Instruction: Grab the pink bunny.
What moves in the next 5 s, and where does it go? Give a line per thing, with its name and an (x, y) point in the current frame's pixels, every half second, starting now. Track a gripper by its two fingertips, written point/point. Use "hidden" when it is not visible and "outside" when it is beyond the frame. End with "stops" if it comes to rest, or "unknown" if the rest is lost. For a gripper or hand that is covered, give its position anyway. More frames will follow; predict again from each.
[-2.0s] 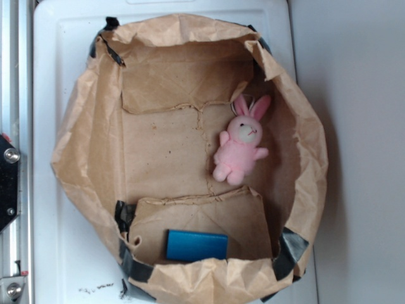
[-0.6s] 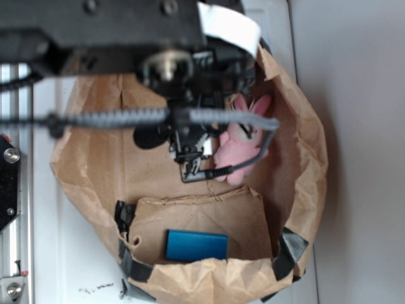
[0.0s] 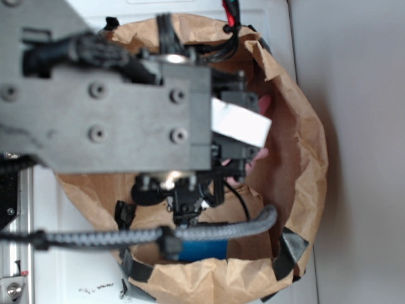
pink plush bunny: (240, 143) (240, 143) (240, 143) (240, 143) (240, 143) (240, 143) (240, 143) (240, 143) (240, 143) (243, 151) (246, 159)
robot's right gripper: (224, 102)/(226, 178) (275, 81)/(283, 145) (269, 100)/(297, 157) (242, 114)/(283, 167) (223, 96)/(266, 145) (226, 114)/(274, 157) (233, 134)/(286, 174) (238, 139)/(288, 179) (228, 140)/(272, 177) (180, 206)/(224, 247) (199, 199)/(247, 239)

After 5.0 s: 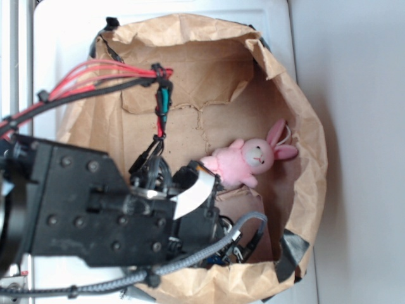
robot's right gripper: (199, 199)/(247, 239) (200, 196)/(247, 236) (261, 110)/(292, 159) (274, 102)/(295, 154) (269, 110)/(293, 160) (237, 150)/(266, 203) (229, 153)/(256, 208) (230, 151)/(254, 204) (239, 159)/(261, 211) (250, 149)/(273, 199) (259, 148)/(278, 186)

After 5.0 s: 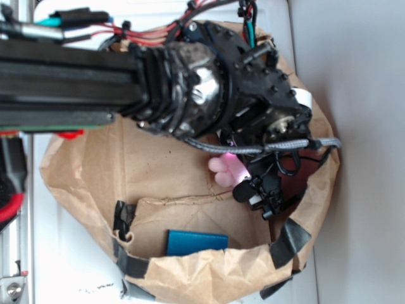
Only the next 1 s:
pink plush bunny: (253, 161) (237, 167) (209, 170)
robot's right gripper: (259, 148)/(278, 186) (245, 154)/(261, 192) (223, 154)/(239, 203)

